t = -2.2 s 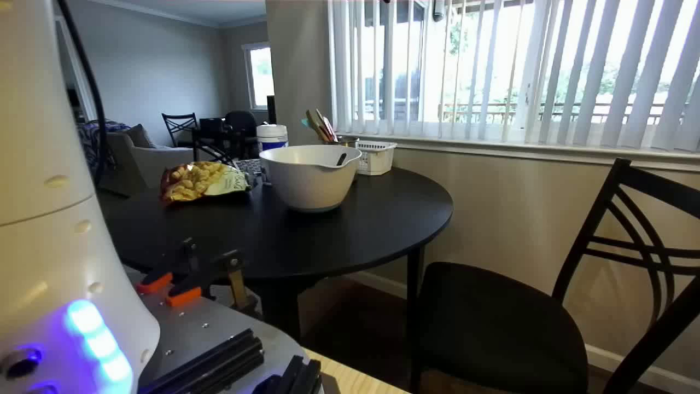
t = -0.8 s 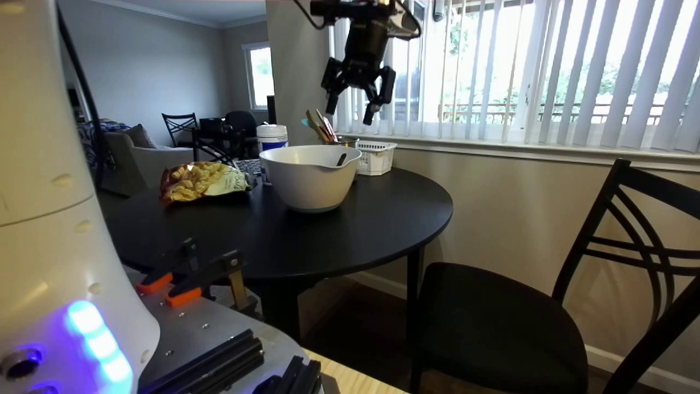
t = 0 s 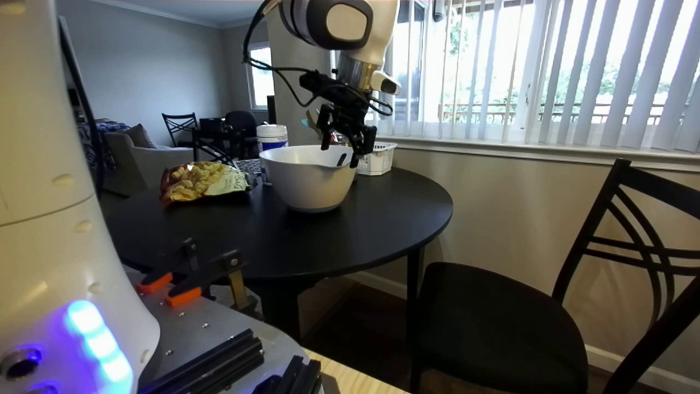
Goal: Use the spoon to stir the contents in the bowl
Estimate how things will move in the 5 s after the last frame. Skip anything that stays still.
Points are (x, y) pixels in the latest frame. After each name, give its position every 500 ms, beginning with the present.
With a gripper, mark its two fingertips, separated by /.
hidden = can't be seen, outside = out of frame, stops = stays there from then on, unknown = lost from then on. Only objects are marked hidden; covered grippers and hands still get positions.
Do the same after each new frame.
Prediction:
wooden spoon with dark handle tip: (326, 180) (326, 180) (326, 180) (328, 178) (330, 177) (326, 159) (317, 131) (325, 141) (322, 157) (317, 163) (310, 163)
gripper: (351, 167)/(325, 151) (356, 166)/(332, 148) (350, 166)/(337, 155) (349, 163)/(347, 161) (347, 160)/(345, 157) (349, 136)/(346, 134) (324, 95)/(321, 94) (323, 97)/(320, 97) (321, 127)/(318, 127) (315, 137)/(312, 137) (310, 138)/(307, 138)

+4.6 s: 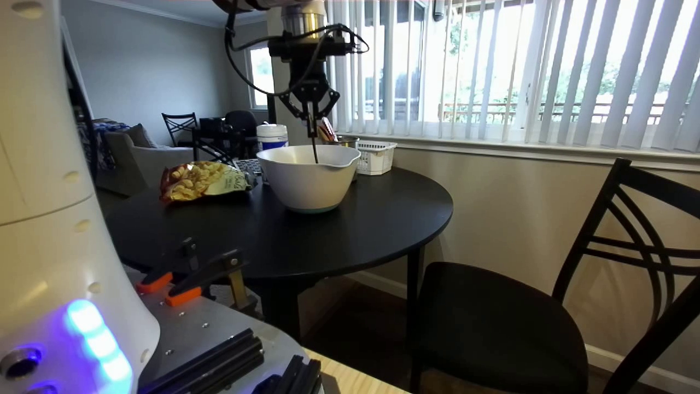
white mixing bowl: (308, 178) (308, 178) (308, 178) (308, 178) (308, 178) (309, 178) (318, 178) (329, 178) stops
wooden spoon with dark handle tip: (316, 163) (308, 163) (297, 162) (283, 160) (283, 158) (307, 155) (330, 153) (352, 152) (349, 163) (344, 172) (343, 172)
gripper: (315, 137)/(311, 137) (307, 138)/(304, 138) (296, 139)/(292, 139) (281, 138)/(278, 138) (277, 133)/(274, 133) (301, 128)/(298, 128) (343, 121)/(340, 122) (356, 122)/(354, 122) (345, 149)/(342, 150) (338, 160)/(335, 160) (337, 159)/(333, 159)

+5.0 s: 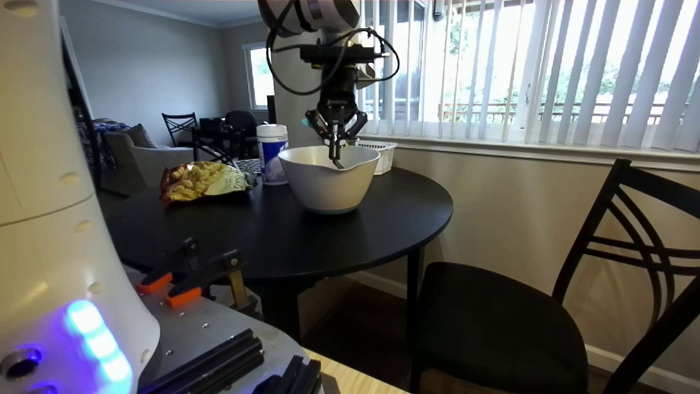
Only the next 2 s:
wooden spoon with dark handle tip: (343, 172) (338, 167) (332, 167) (332, 183) (332, 184)
gripper: (337, 159)/(333, 159) (335, 138)/(332, 138) (328, 129)/(324, 129) (314, 129)/(312, 129) (319, 129)/(303, 130)

